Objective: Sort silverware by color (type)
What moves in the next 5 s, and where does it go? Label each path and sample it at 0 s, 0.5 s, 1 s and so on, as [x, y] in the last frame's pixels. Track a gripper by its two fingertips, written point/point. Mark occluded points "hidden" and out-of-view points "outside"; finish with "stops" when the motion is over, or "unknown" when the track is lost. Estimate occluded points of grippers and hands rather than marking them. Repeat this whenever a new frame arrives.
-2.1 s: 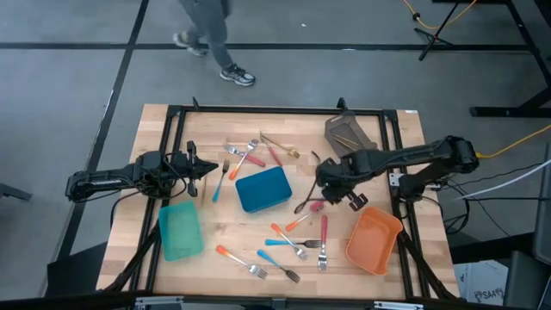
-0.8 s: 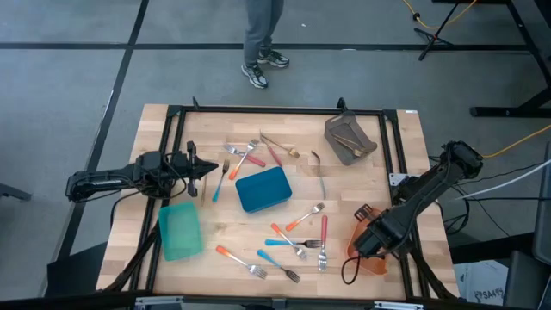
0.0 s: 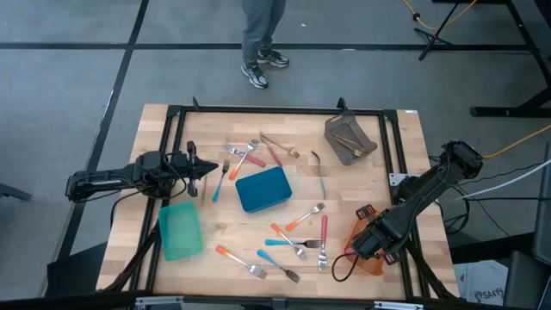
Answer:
robot's left gripper: [219, 166]/[219, 166] [219, 166]/[219, 166] [219, 166]/[219, 166] [219, 166]/[219, 166] [218, 164]/[218, 164] [216, 153]/[217, 158] [214, 148]/[216, 154] [213, 137]/[216, 143] [222, 134]/[226, 139] [200, 167]/[206, 170] [198, 178]/[205, 180]
robot's right gripper: [375, 239]/[375, 239] [375, 239]/[374, 237] [376, 241]/[373, 236] [376, 241]/[373, 235] [376, 240]/[373, 235] [377, 240]/[374, 235] [377, 234]/[374, 229] [359, 209]/[357, 203] [342, 186]/[341, 180] [318, 176]/[318, 170] [318, 177]/[318, 171]

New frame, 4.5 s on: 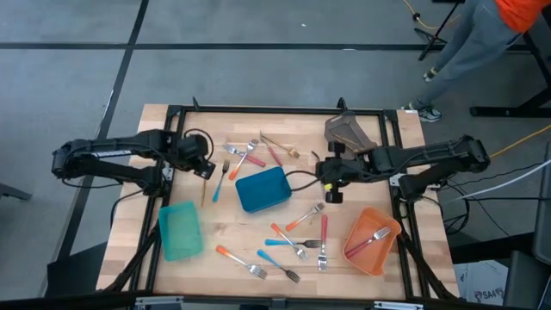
robot's left gripper: [200, 167]/[206, 170] [198, 178]/[205, 180] [199, 187]/[205, 188] [200, 189]/[207, 191] [201, 189]/[205, 190] [202, 189]/[204, 189] [206, 184]/[208, 184] stops

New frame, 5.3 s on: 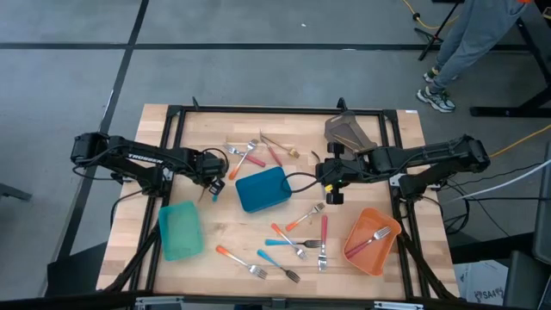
gold fork: [207, 183] [207, 183] [207, 183] [208, 183] [208, 182] [209, 178] hidden [250, 151] [260, 160] [275, 173] [276, 176]
robot's left gripper: [208, 180]/[209, 181] [207, 179]/[210, 181] [206, 177]/[211, 181] [205, 180]/[209, 183] [209, 181]/[209, 182] [211, 176]/[212, 176] [225, 159]/[226, 159] [255, 148]/[256, 149] [267, 158]/[267, 159] [278, 173]/[277, 174] [279, 175]/[279, 176]
robot's right gripper: [318, 177]/[318, 171] [318, 177]/[318, 171] [318, 177]/[318, 171] [318, 177]/[318, 171] [318, 177]/[318, 171] [318, 177]/[318, 171] [318, 174]/[318, 168] [311, 163]/[313, 157] [299, 148]/[301, 144] [289, 164]/[291, 161] [285, 179]/[287, 177]

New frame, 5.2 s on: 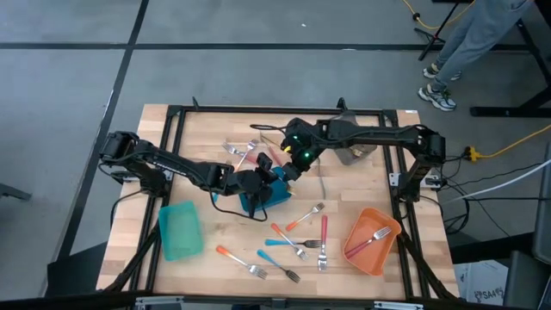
gold fork: [277, 177] [277, 177] [279, 177] [280, 176] [281, 175] [288, 169] [311, 149] [334, 130] [345, 132] [350, 140] [351, 141]
robot's right gripper: [283, 181]/[286, 179] [280, 181]/[282, 179] [280, 184]/[282, 182] [281, 183]/[282, 182] [280, 181]/[280, 181] [287, 170]/[287, 170] [315, 147]/[315, 147] [344, 131]/[344, 131] [346, 135]/[346, 135] [349, 142]/[349, 142] [348, 142]/[350, 141]

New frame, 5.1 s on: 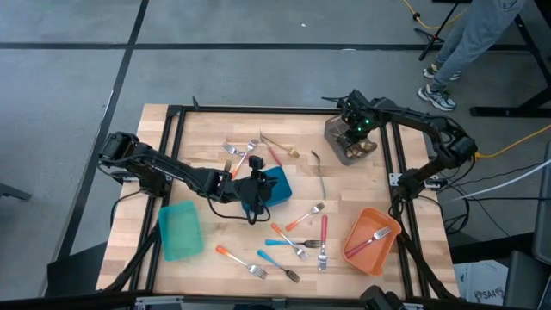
robot's left gripper: [278, 177]/[278, 181] [277, 171]/[278, 174] [261, 158]/[262, 161] [230, 155]/[232, 157] [224, 157]/[227, 159] [220, 170]/[222, 171] [223, 174]/[225, 175] stops

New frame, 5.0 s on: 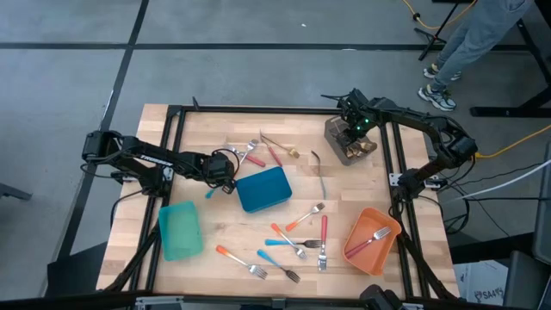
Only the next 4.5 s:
blue-handled fork: [220, 182] [220, 182] [221, 177] [224, 168] [238, 163] [255, 170] [260, 183] [260, 188] stops
robot's left gripper: [224, 177]/[224, 178] [224, 177]/[224, 177] [226, 174]/[226, 174] [228, 163]/[228, 163] [245, 152]/[245, 152] [262, 169]/[262, 169] [267, 184]/[267, 184] stops
robot's right gripper: [345, 141]/[348, 139] [345, 141]/[349, 139] [348, 138]/[351, 136] [351, 131]/[353, 129] [347, 134]/[349, 132] [332, 146]/[334, 143] [329, 157]/[331, 154] [327, 161]/[330, 158] stops

